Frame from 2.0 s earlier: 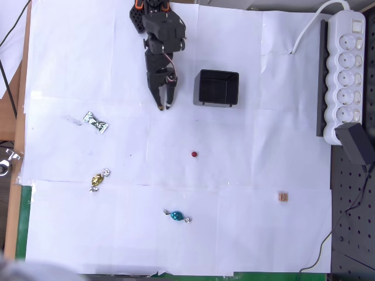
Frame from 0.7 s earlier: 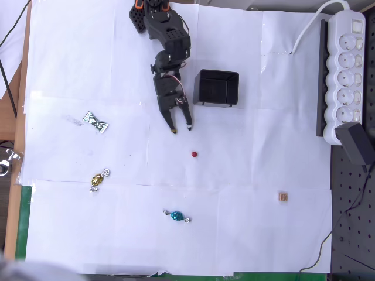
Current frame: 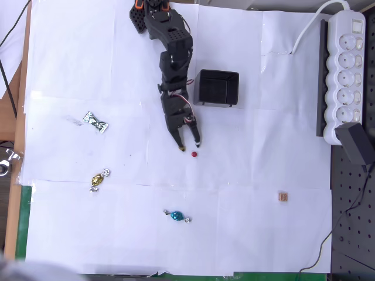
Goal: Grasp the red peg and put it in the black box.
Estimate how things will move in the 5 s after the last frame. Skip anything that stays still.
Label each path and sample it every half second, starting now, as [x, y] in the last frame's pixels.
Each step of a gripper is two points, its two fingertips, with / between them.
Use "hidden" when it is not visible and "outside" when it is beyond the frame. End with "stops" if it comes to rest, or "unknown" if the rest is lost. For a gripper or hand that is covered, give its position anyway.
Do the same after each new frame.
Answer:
small red peg: [194, 155] [194, 155] [194, 155] [194, 155] [193, 155] [192, 155] [193, 154] [202, 154] [206, 148] [207, 132] [216, 109]
black robot gripper: [183, 150]/[198, 147] [186, 155]/[200, 151] [187, 156]/[201, 152] [187, 157]/[202, 152] [187, 157]/[200, 153] [187, 157]/[195, 154] [190, 156]/[196, 154] [198, 155]/[205, 153] [202, 149]/[209, 147] [202, 132]/[210, 131] [212, 109]/[220, 108]

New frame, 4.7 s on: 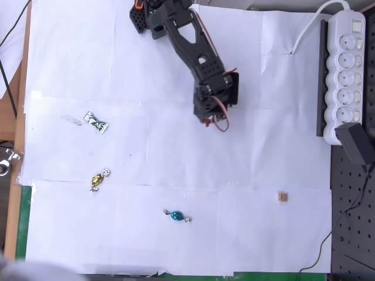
small red peg: [207, 122] [221, 101] [227, 88] [222, 90] [217, 92] hidden hidden [216, 92] stops
black robot gripper: [203, 122]/[212, 121] [217, 100]/[226, 100] [223, 87]/[231, 87] [221, 89]/[233, 88] [220, 90]/[236, 89] [216, 92]/[227, 92] [208, 98]/[214, 98] [175, 109]/[181, 109] [153, 102]/[159, 102] [149, 86]/[154, 86] [147, 76]/[152, 76]

